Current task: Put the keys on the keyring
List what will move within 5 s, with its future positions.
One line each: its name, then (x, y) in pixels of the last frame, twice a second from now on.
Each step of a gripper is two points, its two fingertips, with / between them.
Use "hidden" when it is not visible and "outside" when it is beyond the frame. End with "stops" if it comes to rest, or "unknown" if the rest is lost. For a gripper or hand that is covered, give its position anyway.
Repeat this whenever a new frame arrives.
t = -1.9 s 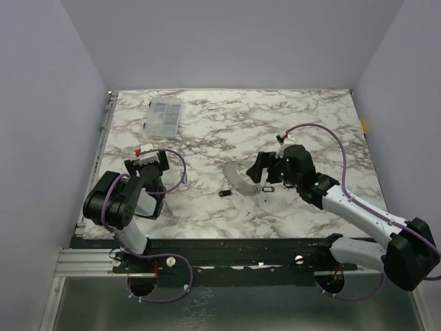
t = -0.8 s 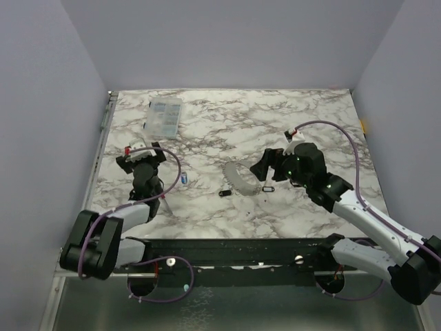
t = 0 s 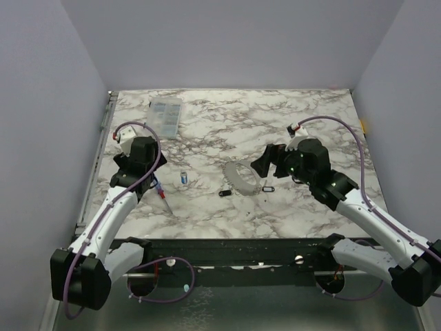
robot's left gripper: (136, 166)/(156, 154) (162, 178)/(176, 173) (194, 167)/(206, 166) (224, 184)/(234, 185) (233, 194)/(242, 195) (236, 192)/(244, 192) (235, 192)/(242, 192) (239, 190)/(241, 190) (241, 190)/(241, 190) (241, 180)/(241, 180) (242, 175)/(242, 175)
robot's right gripper: (252, 163)/(272, 161) (255, 166)/(275, 163) (257, 169)/(279, 167) (274, 169)/(298, 172) (275, 170)/(299, 173) (273, 174)/(296, 176) (272, 175)/(295, 177) (272, 175)/(295, 177) (271, 176)/(295, 178) (271, 172)/(293, 171) (267, 179)/(283, 165)

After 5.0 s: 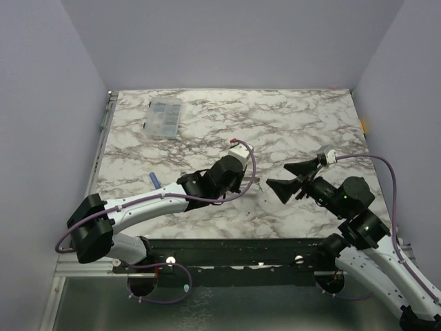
large flat metal keyring: (241, 179) (243, 183) (243, 187) (242, 189) (242, 189) (241, 189) (239, 189) (241, 189) (243, 190) (245, 190) (247, 191)
black-framed key tag: (260, 188) (259, 194) (250, 204) (245, 210) (246, 212) (242, 213) (235, 214) (240, 215) (245, 217) stops
robot's left gripper: (242, 175)/(242, 175) (241, 173)/(241, 173) (243, 176)/(243, 176) (240, 175)/(240, 175) (238, 176)/(238, 176) (240, 176)/(240, 176) (240, 177)/(240, 177) (241, 176)/(241, 176) (242, 176)/(244, 178) (242, 176)/(245, 182) (233, 170)/(243, 187)
robot's right gripper: (267, 179)/(284, 165) (260, 189)/(271, 170) (258, 171)/(269, 152) (250, 182)/(253, 167) (245, 180)/(246, 170) (242, 182)/(241, 174) (240, 179)/(240, 178) (243, 179)/(243, 179) (245, 180)/(245, 180) stops

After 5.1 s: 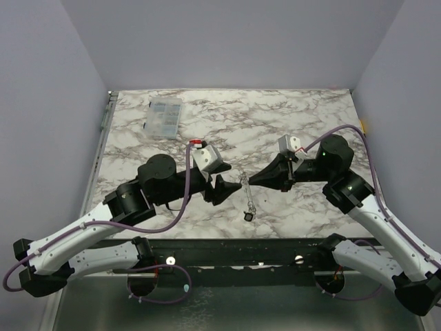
robot's left gripper: (232, 168)/(242, 185) (247, 170)/(253, 186) (251, 176)/(253, 186) (251, 175)/(254, 186) (252, 177)/(254, 186) (256, 182)/(256, 182) (251, 180)/(251, 180) (245, 179)/(245, 179) (246, 177)/(246, 177) (248, 180)/(248, 180) (250, 180)/(251, 185)
robot's right gripper: (249, 181)/(249, 181) (253, 181)/(253, 181) (254, 183)/(254, 183) (254, 183)/(254, 183) (254, 184)/(254, 184) (256, 182)/(257, 181) (256, 181)/(257, 170) (249, 183)/(248, 172) (246, 181)/(245, 175) (247, 179)/(247, 179) (250, 181)/(250, 181)

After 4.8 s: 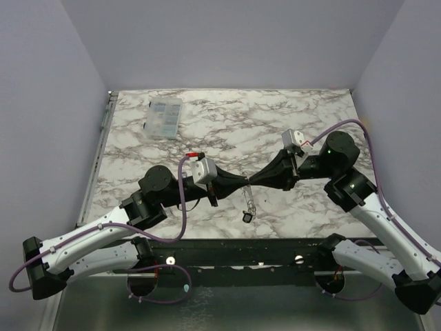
large flat metal keyring: (248, 193) (249, 196) (250, 198) (250, 198) (248, 197) (246, 184) (244, 188) (246, 189) (245, 190) (244, 194) (242, 194)
black-framed key tag: (247, 218) (262, 212) (269, 210) (265, 213) (262, 213) (258, 190) hidden (263, 199) stops
robot's left gripper: (250, 182)/(250, 182) (250, 182)/(252, 188) (251, 186)/(251, 186) (249, 186)/(249, 186) (245, 183)/(245, 183) (236, 181)/(236, 181) (237, 181)/(237, 181) (241, 181)/(241, 181) (241, 181)/(241, 181) (242, 181)/(243, 183) (235, 172)/(244, 196)
robot's right gripper: (248, 180)/(248, 180) (249, 183)/(249, 183) (249, 184)/(249, 184) (248, 187)/(248, 179) (246, 182)/(246, 182) (255, 183)/(260, 161) (246, 193)/(248, 167) (241, 191)/(239, 175) (237, 189)/(236, 183) (238, 188)/(238, 185) (241, 188)/(241, 187)

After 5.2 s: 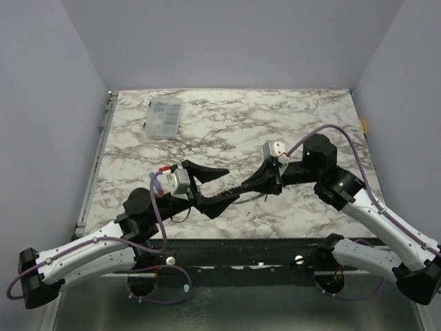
large flat metal keyring: (241, 194) (246, 190) (251, 182) (255, 184) (257, 187) (259, 191) (259, 193) (258, 194) stops
solid black key: hidden (232, 191) (240, 185) (244, 180) (247, 182) (247, 186) (248, 188) stops
black-framed key tag: (266, 198) (270, 198) (275, 197) (278, 198) (280, 201) (281, 205) (281, 206) (280, 207) stops
robot's left gripper: (229, 171)/(239, 194) (212, 162)/(227, 179) (192, 163)/(213, 167) (178, 162)/(194, 160) (175, 167)/(195, 164) (175, 167)/(190, 162) (181, 172)/(190, 168) (180, 172)/(189, 168) stops
robot's right gripper: (241, 187)/(241, 186) (246, 184)/(247, 183) (255, 179)/(255, 178) (259, 176)/(259, 175) (260, 180)/(260, 179) (262, 184)/(262, 183) (262, 185)/(262, 185) (261, 186)/(261, 185) (260, 186)/(260, 185) stops

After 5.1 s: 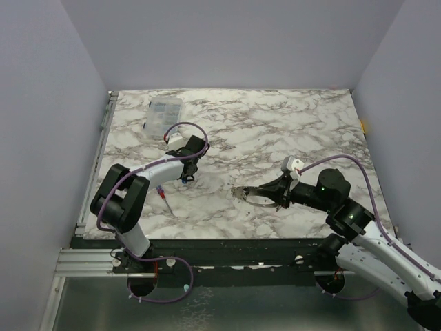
large flat metal keyring: (256, 196) (256, 196) (256, 196) (255, 197) (255, 197) (255, 197) (254, 199) (249, 203) (247, 209) (246, 217) (245, 217)
black-framed key tag: (278, 208) (278, 208) (278, 208) (277, 209) (277, 209) (277, 209) (276, 210) (273, 211) (272, 213) stops
key with blue tag: (184, 178) (184, 178) (184, 178) (184, 178) (185, 179) (186, 179) hidden (204, 164) (218, 169) (232, 179) (241, 181)
robot's left gripper: (180, 172)/(186, 169) (180, 169)/(186, 166) (180, 169)/(186, 166) (181, 171)/(184, 170) (183, 171)/(183, 171) (184, 170)/(184, 170) (190, 161)/(190, 161) (206, 155)/(206, 155) (215, 160)/(215, 160) (231, 172)/(231, 172) (243, 180)/(243, 180)
robot's right gripper: (258, 188)/(258, 188) (258, 189)/(258, 188) (258, 189)/(258, 188) (257, 189)/(258, 189) (257, 190)/(257, 189) (257, 190)/(257, 189) (255, 191)/(255, 190) (248, 192)/(249, 191) (246, 202)/(246, 201) stops

